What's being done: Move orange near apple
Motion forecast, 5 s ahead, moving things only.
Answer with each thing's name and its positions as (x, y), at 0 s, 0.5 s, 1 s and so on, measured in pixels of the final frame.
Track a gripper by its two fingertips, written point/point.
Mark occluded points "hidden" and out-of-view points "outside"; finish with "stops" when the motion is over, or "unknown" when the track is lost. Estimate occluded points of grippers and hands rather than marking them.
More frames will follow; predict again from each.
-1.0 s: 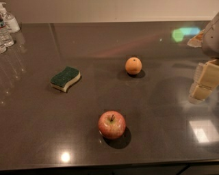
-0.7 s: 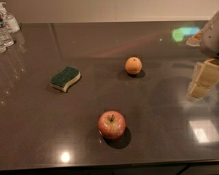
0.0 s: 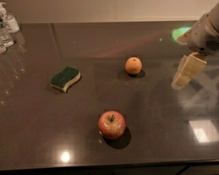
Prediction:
orange: (133, 66) (133, 66) (133, 66) (133, 66) (133, 66) (133, 66) (133, 66) (133, 66) (134, 65) (135, 67) (136, 77)
robot gripper: (176, 87)/(178, 41) (163, 85)/(167, 43) (151, 83)/(157, 45) (146, 83)/(151, 49) (141, 83)/(147, 51) (137, 81)/(143, 51) (133, 79)/(139, 50) (131, 75)/(134, 58) (131, 73)/(133, 59) (133, 76)/(133, 62) (134, 87)/(132, 71)

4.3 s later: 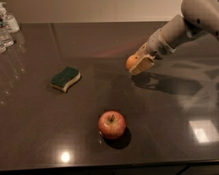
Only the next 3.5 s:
orange: (135, 64) (135, 74) (136, 84) (136, 93) (136, 101) (135, 108) (134, 111) (133, 113)
robot gripper: (132, 73)/(133, 58) (134, 84)/(132, 68) (135, 94)/(131, 77) (136, 104)/(131, 86) (136, 113)/(129, 93) (136, 120)/(127, 99) (135, 124)/(126, 102) (134, 126)/(125, 104)

